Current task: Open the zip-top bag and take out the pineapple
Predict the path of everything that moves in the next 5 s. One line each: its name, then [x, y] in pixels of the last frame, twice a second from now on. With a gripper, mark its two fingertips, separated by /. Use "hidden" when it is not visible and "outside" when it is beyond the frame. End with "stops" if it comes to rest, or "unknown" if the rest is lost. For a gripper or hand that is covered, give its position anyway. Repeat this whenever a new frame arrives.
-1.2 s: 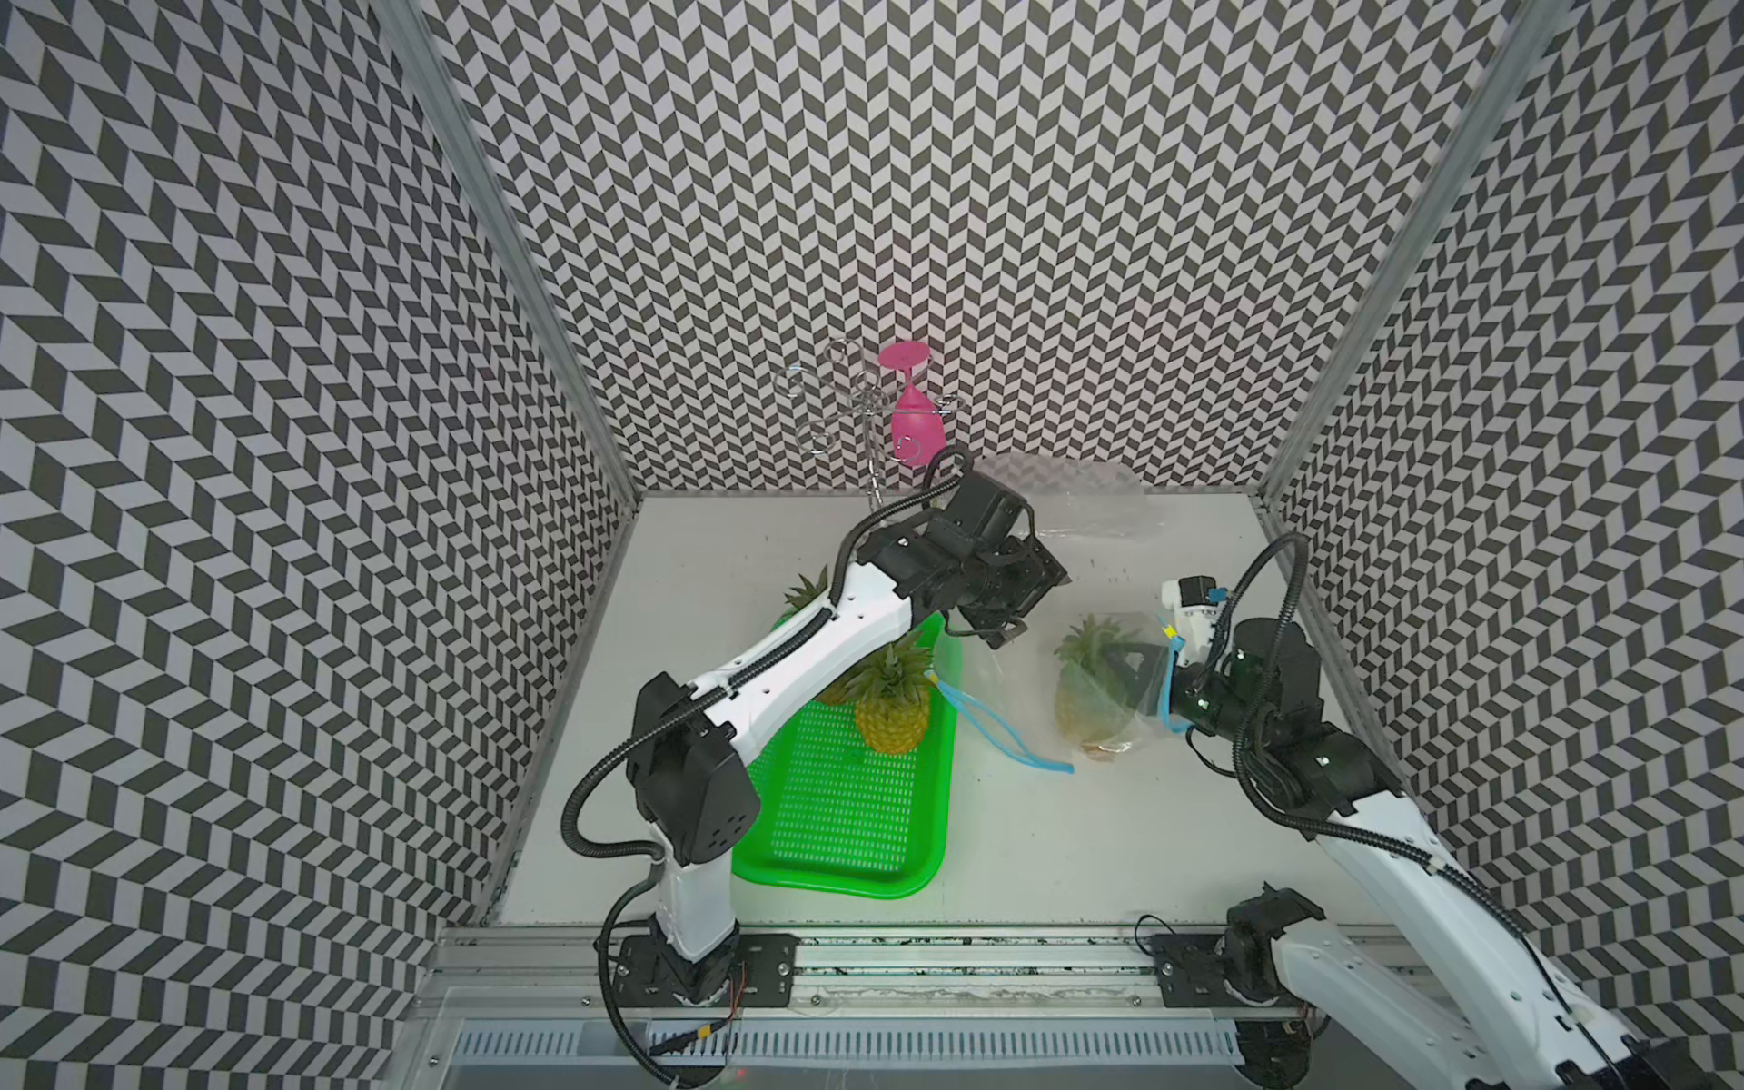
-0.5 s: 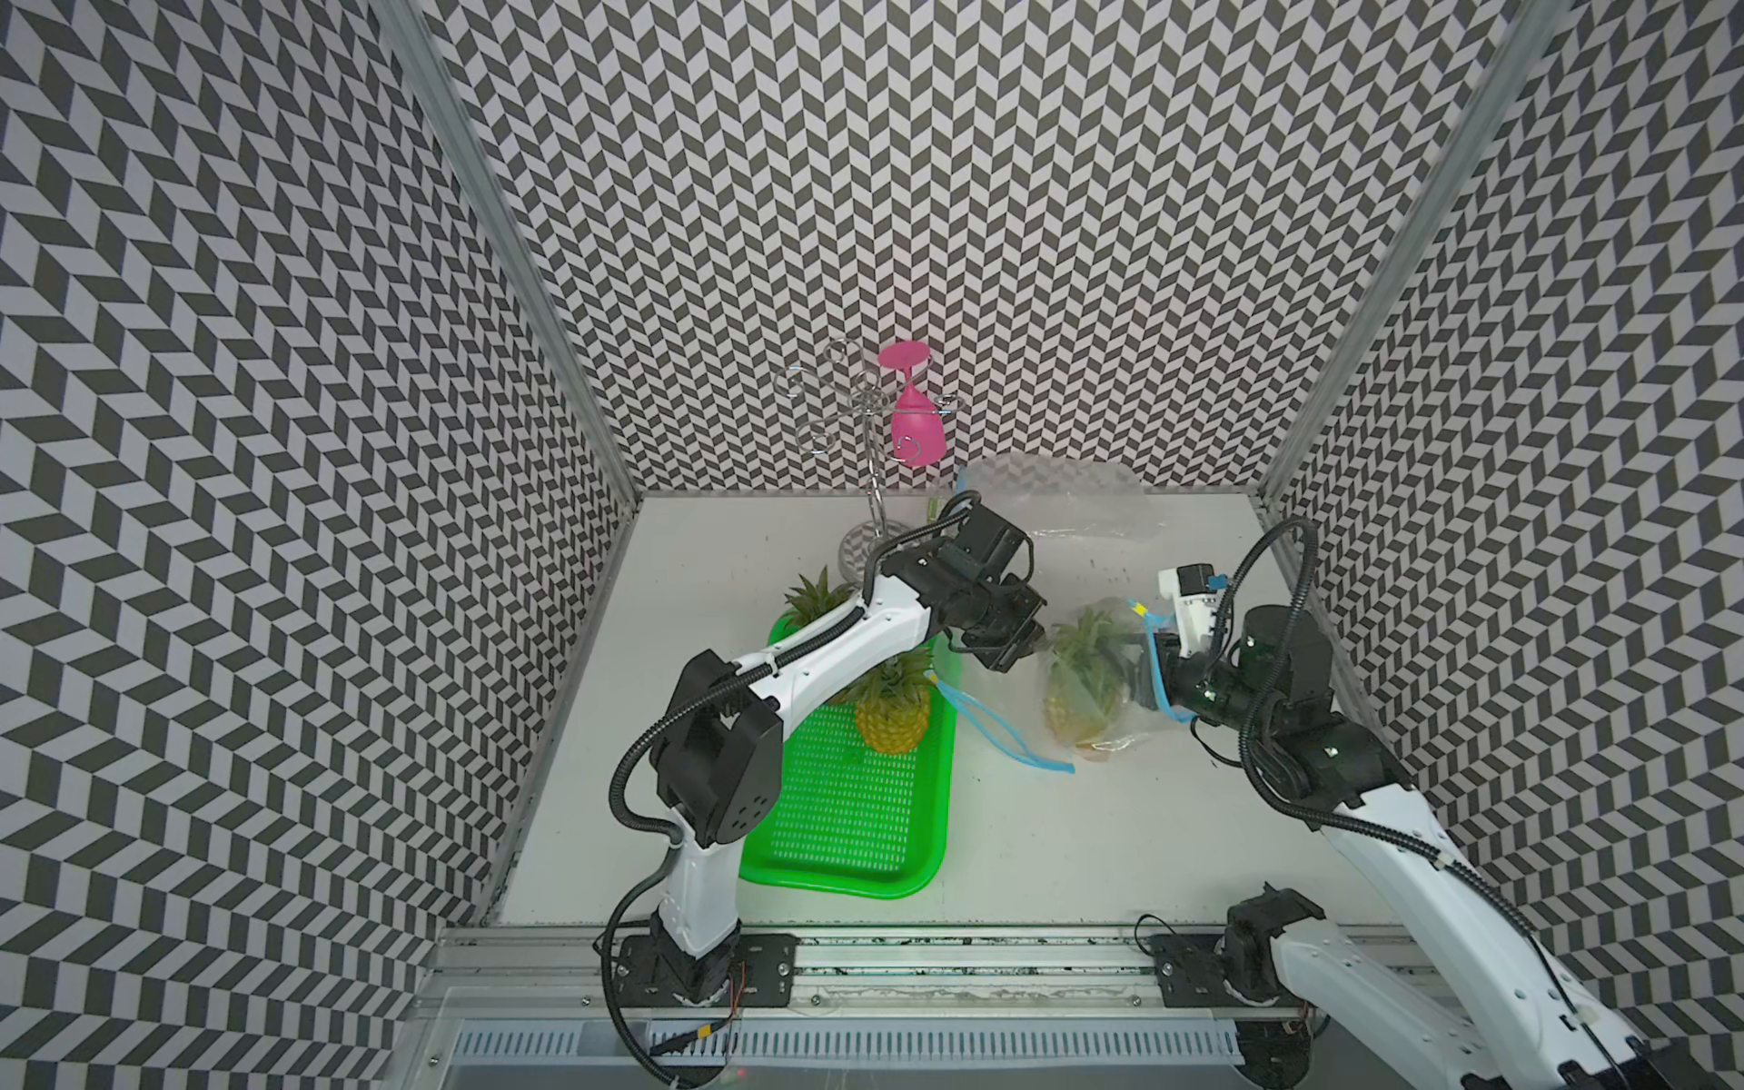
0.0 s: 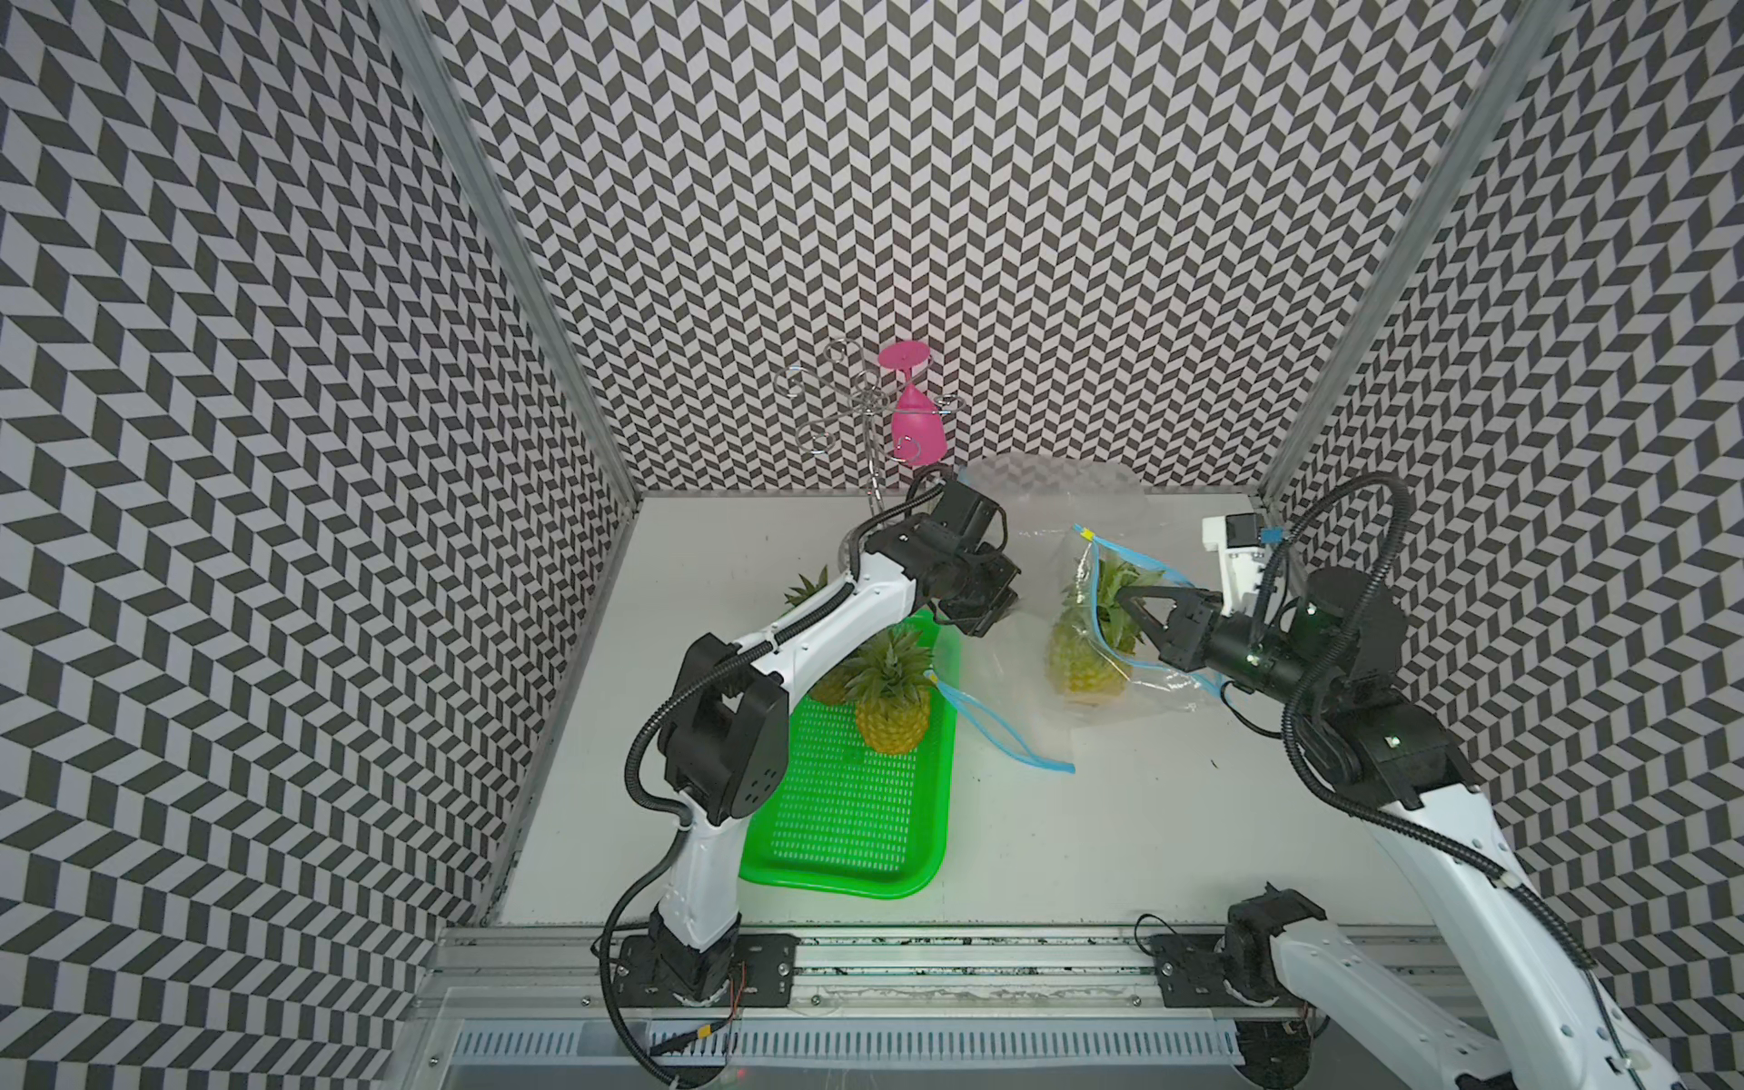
pineapple: [1095, 632] [1125, 568] [1132, 492] [1167, 431] [1155, 459] [1092, 531] [968, 650] [833, 748] [814, 771] [832, 788] [842, 798]
clear zip-top bag with blue seal: [1095, 632] [1094, 627] [1097, 627] [1131, 638] [1140, 638] [1148, 642] [1159, 647] stops
robot's left gripper: [1020, 607]/[1020, 606] [1017, 604]/[1018, 603] [1042, 618]/[1043, 617] [1041, 635]/[1042, 635] [1039, 609]/[1039, 609] [1013, 548]/[1048, 519] [870, 549]/[902, 516] [686, 624]/[719, 584] [684, 657]/[722, 617] [702, 660]/[761, 610] [754, 603]/[829, 569]
robot's right gripper: [1121, 591]/[1121, 591] [1153, 522]/[1153, 522] [1185, 405]/[1186, 405] [1208, 343]/[1209, 343] [1215, 361]/[1216, 362] [1157, 446]/[1157, 446] [972, 588]/[972, 588] [804, 710]/[804, 709] [807, 746]/[808, 746] [829, 748]/[841, 720] [1116, 523]/[1175, 535]

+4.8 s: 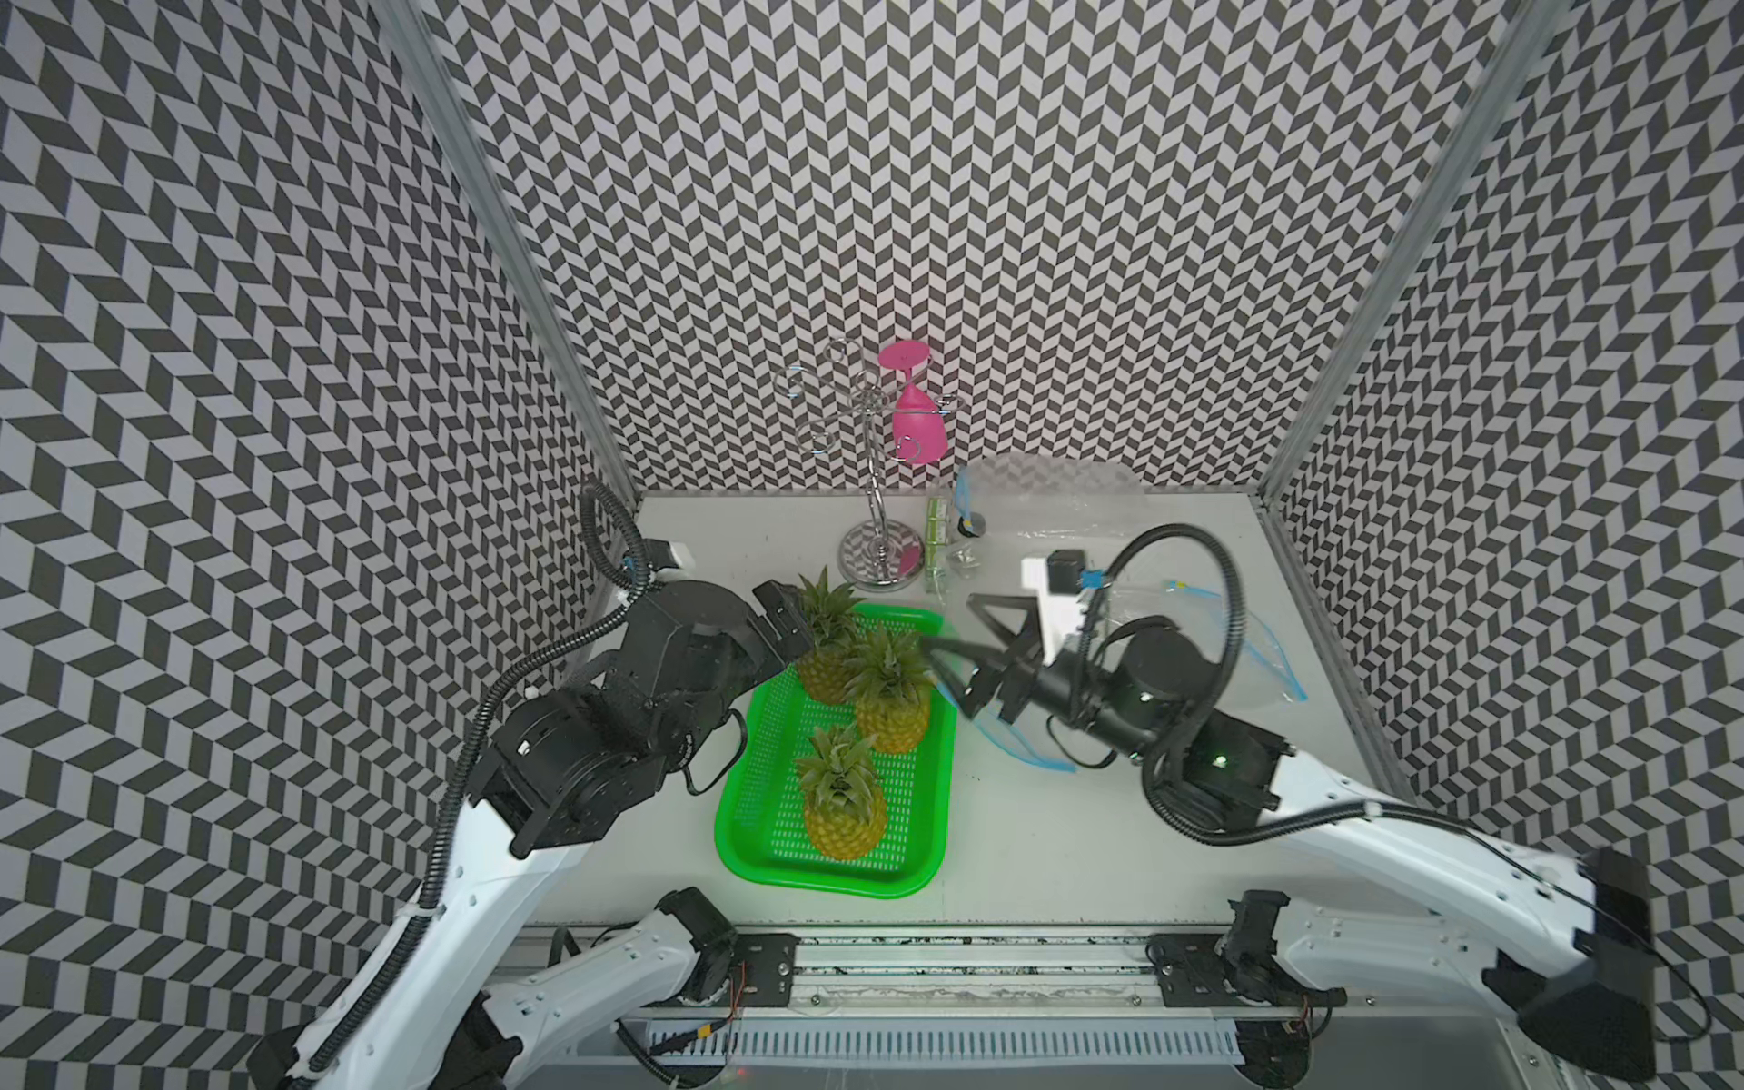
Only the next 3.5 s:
robot's left gripper: [727, 637]/[800, 593] [655, 651]/[719, 602] [625, 706]/[684, 664] [657, 641]/[725, 627] [685, 630]/[754, 627] [697, 635]/[768, 632] [685, 629]/[753, 621] [691, 628]/[760, 620]
robot's right gripper: [924, 635]/[970, 599] [1157, 548]/[1227, 580] [1163, 629]/[1236, 645] [1152, 636]/[1221, 639] [1173, 618]/[1244, 631] stops

